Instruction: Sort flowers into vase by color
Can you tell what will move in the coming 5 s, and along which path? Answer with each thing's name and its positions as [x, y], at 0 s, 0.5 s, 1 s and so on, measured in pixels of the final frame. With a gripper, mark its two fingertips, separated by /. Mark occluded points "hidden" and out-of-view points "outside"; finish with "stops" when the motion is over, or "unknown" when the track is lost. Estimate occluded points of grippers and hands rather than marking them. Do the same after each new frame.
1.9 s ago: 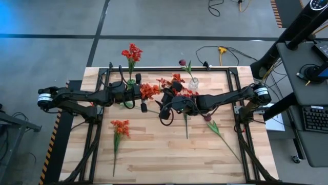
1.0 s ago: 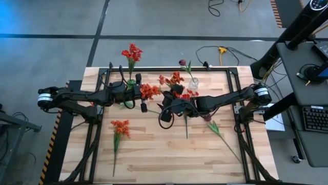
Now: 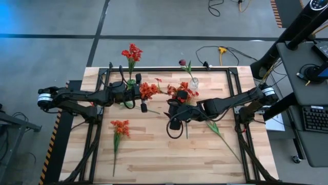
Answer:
orange flower bunch: [175, 92] [174, 92] [173, 91] [171, 91] [171, 87] [171, 87] [171, 88] [172, 88] [171, 87] [171, 86] [169, 85]
robot's right gripper: [165, 112]/[167, 102] [162, 110]/[164, 100] [164, 109]/[167, 99] [163, 114]/[164, 101] [164, 112]/[164, 101] [165, 115]/[165, 103] [168, 114]/[167, 101] [167, 116]/[166, 105] [168, 112]/[168, 104] [165, 106]/[168, 102] [164, 102]/[165, 99]

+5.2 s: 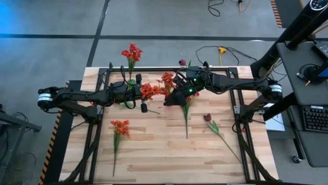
orange flower bunch: [154, 92] [155, 94] [155, 94] [155, 95] [155, 95] [154, 94] [154, 92] [152, 89] [152, 84] stops
robot's left gripper: [159, 90]/[159, 91] [158, 89]/[159, 94] [154, 86]/[156, 98] [145, 95]/[145, 106] [153, 105]/[153, 117] [169, 105]/[173, 115] [171, 94]/[176, 102] [168, 89]/[173, 95] [169, 88]/[173, 94] [171, 88]/[175, 92] [172, 89]/[172, 89]

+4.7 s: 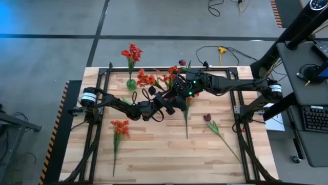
robot's right gripper: [164, 106]/[164, 99] [165, 107]/[164, 100] [171, 115]/[169, 107] [178, 119]/[175, 110] [181, 122]/[177, 115] [179, 120]/[175, 113] [174, 112]/[171, 106] [167, 103]/[168, 99] [165, 100]/[165, 96] stops

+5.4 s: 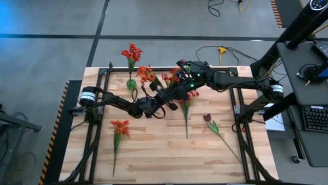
robot's left gripper: [175, 85]/[175, 85] [174, 84]/[174, 84] [173, 85]/[173, 85] [173, 84]/[173, 84] [173, 85]/[173, 85] [173, 86]/[176, 89] [173, 90]/[176, 94] [171, 97]/[174, 102] [159, 105]/[160, 111] [148, 100]/[149, 106] [150, 92]/[153, 98]
robot's right gripper: [165, 98]/[164, 94] [164, 97]/[163, 93] [167, 100]/[167, 97] [169, 98]/[169, 95] [176, 101]/[176, 95] [185, 108]/[181, 100] [188, 109]/[184, 98] [185, 115]/[180, 104] [184, 111]/[182, 100] [180, 112]/[179, 101] [180, 114]/[179, 102]

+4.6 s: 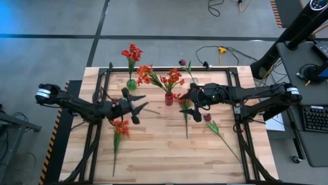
robot's left gripper: [146, 97]/[148, 102] [152, 91]/[155, 98] [153, 87]/[157, 93] [156, 92]/[158, 99] [154, 85]/[156, 92] [159, 82]/[162, 89] [161, 82]/[165, 89] stops
robot's right gripper: [180, 111]/[179, 100] [179, 115]/[179, 102] [183, 115]/[182, 102] [185, 116]/[184, 103] [185, 116]/[183, 104] [185, 117]/[183, 104] [181, 113]/[182, 102] [175, 105]/[178, 96] [168, 104]/[172, 96] [168, 101]/[172, 93] [167, 100]/[170, 92]

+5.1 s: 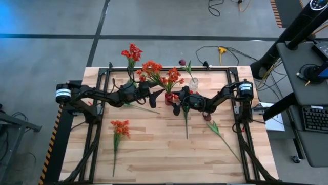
orange flower bunch: [155, 77] [155, 77] [155, 77] [155, 77] [155, 77] [156, 79] [157, 80] [158, 81] [159, 82] stops
robot's left gripper: [162, 83]/[164, 89] [162, 83]/[164, 89] [162, 83]/[164, 89] [162, 83]/[164, 90] [161, 81]/[164, 87] [163, 83]/[163, 83] [163, 83]/[163, 84] [164, 86]/[164, 87] [165, 88]/[166, 89] stops

